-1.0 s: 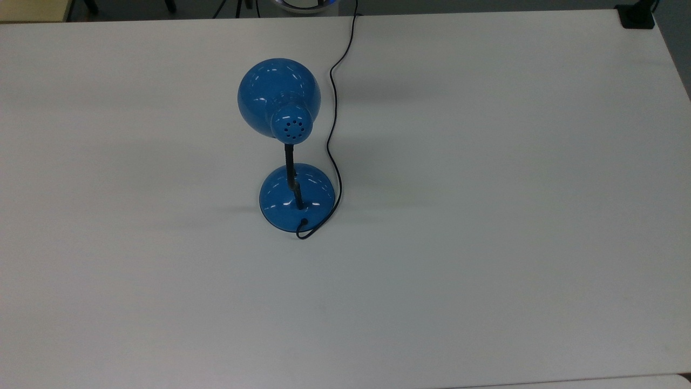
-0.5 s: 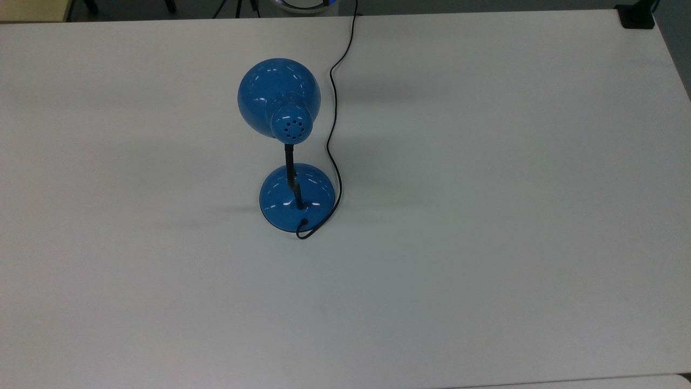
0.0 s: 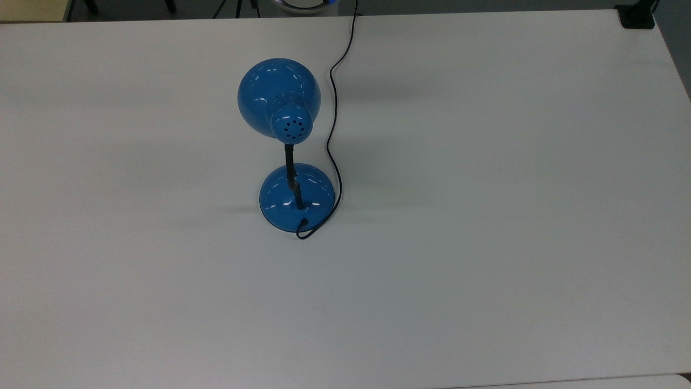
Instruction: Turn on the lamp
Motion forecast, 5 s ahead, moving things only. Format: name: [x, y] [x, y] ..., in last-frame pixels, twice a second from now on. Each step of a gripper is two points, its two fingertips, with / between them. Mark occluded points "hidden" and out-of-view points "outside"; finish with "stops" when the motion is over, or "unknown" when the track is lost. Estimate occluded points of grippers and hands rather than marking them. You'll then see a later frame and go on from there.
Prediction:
gripper: [258, 4]/outside outside outside [272, 55]/[273, 55] [272, 129]/[272, 129] [292, 160]/[292, 160] [292, 170]/[293, 170] [292, 177]/[293, 177] [292, 178]/[293, 178] [293, 132]/[294, 132] [276, 33]/[277, 33]

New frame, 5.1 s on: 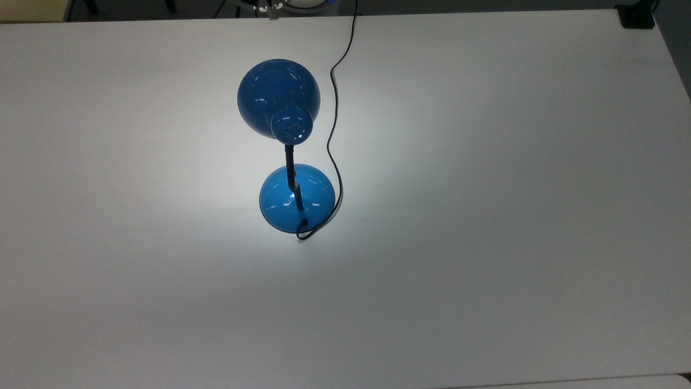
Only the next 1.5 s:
gripper: [274, 22]/[275, 22] outside outside [219, 16]/[280, 14]

